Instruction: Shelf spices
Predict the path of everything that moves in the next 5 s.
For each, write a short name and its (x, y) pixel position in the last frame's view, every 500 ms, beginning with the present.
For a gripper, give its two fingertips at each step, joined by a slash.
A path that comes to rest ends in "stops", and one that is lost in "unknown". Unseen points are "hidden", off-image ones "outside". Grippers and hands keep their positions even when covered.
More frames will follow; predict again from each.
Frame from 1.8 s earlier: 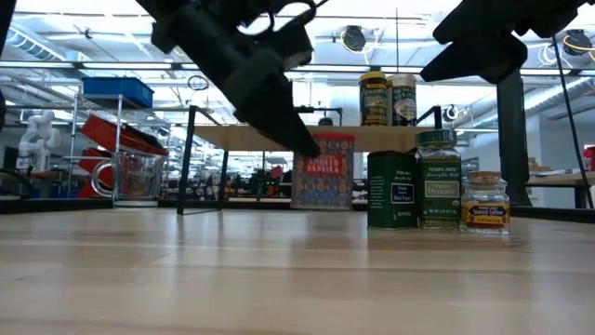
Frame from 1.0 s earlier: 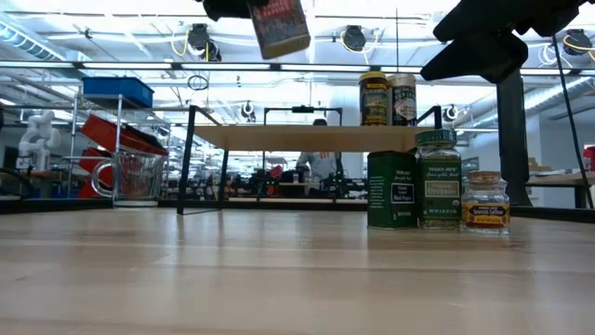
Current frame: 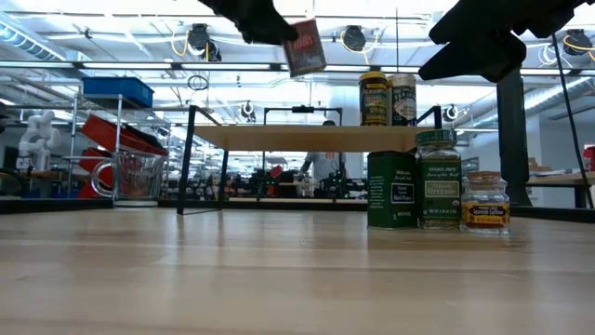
red smoked paprika tin: (304, 47) (308, 74) (311, 84) (305, 91) (302, 96) (312, 93) (322, 101) (333, 109) (331, 110) stops
robot's left gripper: (293, 43)/(296, 36) (298, 69)/(300, 63) (301, 80)/(302, 74) (299, 83)/(299, 79) (290, 92)/(291, 88) (304, 85)/(305, 81) (312, 101)/(314, 97) (322, 105)/(325, 102) (322, 101)/(327, 98) (323, 98)/(327, 94) (307, 58)/(312, 51)

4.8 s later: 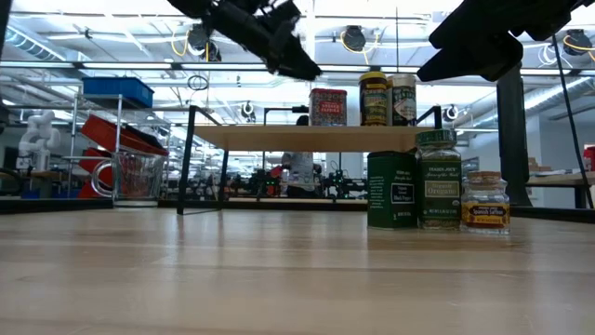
green oregano jar: (439, 180) (439, 180) (439, 180) (439, 180) (439, 180) (439, 180) (439, 180) (439, 180) (440, 180) (441, 173) (427, 129)
corked glass saffron jar: (485, 203) (485, 203) (485, 203) (485, 203) (485, 203) (485, 203) (486, 203) (487, 203) (489, 203) (492, 203) (497, 203)
robot's left gripper: (315, 79)/(321, 74) (303, 48)/(302, 30) (341, 77)/(358, 63) (349, 139)/(375, 133) (359, 124)/(387, 112) (339, 132)/(367, 128) (331, 139)/(358, 138) (331, 140)/(358, 137) (331, 140)/(358, 137) (331, 140)/(358, 137) (330, 112)/(357, 101)
robot's right gripper: (432, 48)/(419, 77) (434, 52)/(421, 80) (458, 59)/(446, 88) (485, 60)/(469, 89) (471, 67)/(460, 90) (449, 115)/(444, 124) (440, 129)/(433, 136) (434, 131)/(426, 142) (431, 158)/(422, 166) (434, 156)/(427, 163) (428, 115)/(422, 126)

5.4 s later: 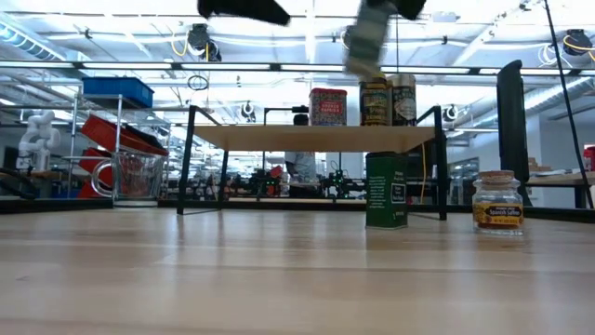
green oregano jar: (370, 33) (306, 41) (291, 73) (301, 91) (300, 91) (299, 95) (299, 102) stops
robot's left gripper: (292, 26)/outside outside outside outside outside outside outside outside (252, 13)/(273, 2) (326, 76)/(353, 68) (342, 106)/(370, 104)
robot's right gripper: (372, 10)/(369, 27) outside (284, 66)/(285, 71) (298, 75)/(298, 81) (297, 71)/(296, 79) (293, 86)/(292, 93) (295, 88)/(295, 96) (297, 49)/(298, 59) outside outside (501, 35)/(478, 62)

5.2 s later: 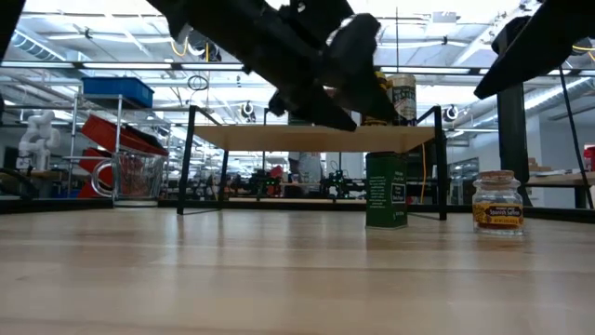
green black pepper tin: (387, 190) (387, 190) (385, 190) (383, 190) (383, 190) (383, 190) (383, 190) (383, 190) (377, 190) (383, 188) (334, 129)
robot's left gripper: (355, 125)/(393, 117) (354, 155)/(401, 148) (354, 158)/(401, 152) (353, 158)/(401, 152) (357, 155)/(406, 147) (358, 150)/(400, 144) (363, 162)/(405, 156) (357, 166)/(399, 163) (362, 166)/(390, 164) (379, 166)/(396, 165) (347, 65)/(361, 58)
robot's right gripper: (499, 72)/(478, 95) (494, 62)/(473, 89) (489, 59)/(470, 86) (484, 58)/(466, 84) stops

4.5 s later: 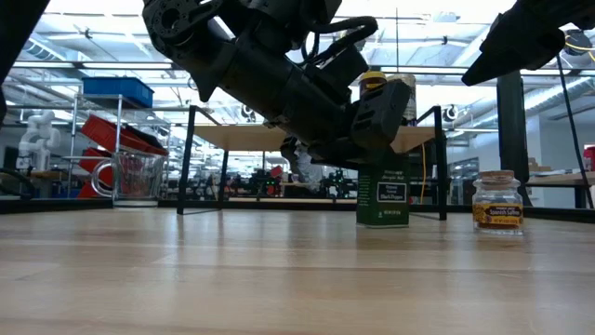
green black pepper tin: (383, 188) (334, 129) (286, 71) (259, 51) (263, 82) (264, 98) (265, 103) (266, 108) stops
robot's left gripper: (379, 166)/(396, 165) (347, 65)/(361, 58) outside (260, 31)/(261, 25) (269, 79)/(269, 75) (263, 97)/(262, 91) (266, 100)/(265, 94) (270, 98)/(270, 91) (272, 87)/(272, 79) (234, 74)/(234, 61) (238, 93)/(240, 90)

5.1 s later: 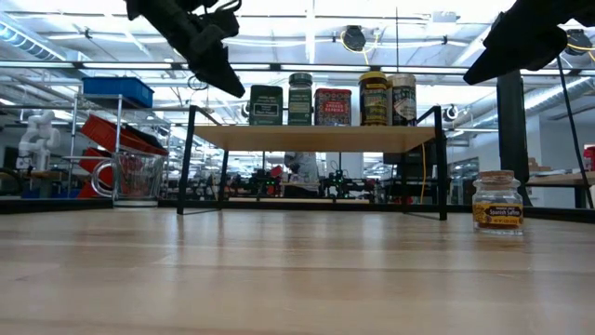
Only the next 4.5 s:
corked glass saffron jar: (497, 203) (497, 203) (497, 203) (497, 203) (497, 203) (497, 203) (502, 203) (455, 152) (375, 60) (347, 13)
robot's left gripper: (241, 96)/(242, 93) (252, 106)/(253, 105) (232, 97)/(232, 94) (222, 49)/(220, 43) (204, 28)/(202, 23) (209, 46)/(208, 43) (210, 45)/(208, 43) (229, 40)/(229, 33) (282, 13)/outside (305, 20)/outside
robot's right gripper: (487, 51)/(468, 81) (487, 51)/(468, 81) (495, 67)/(476, 93) (514, 129)/(498, 136) (501, 183)/(489, 173) (494, 202)/(480, 195) (493, 202)/(485, 199) (475, 192)/(468, 194) (365, 38)/(362, 58) outside/(343, 17)

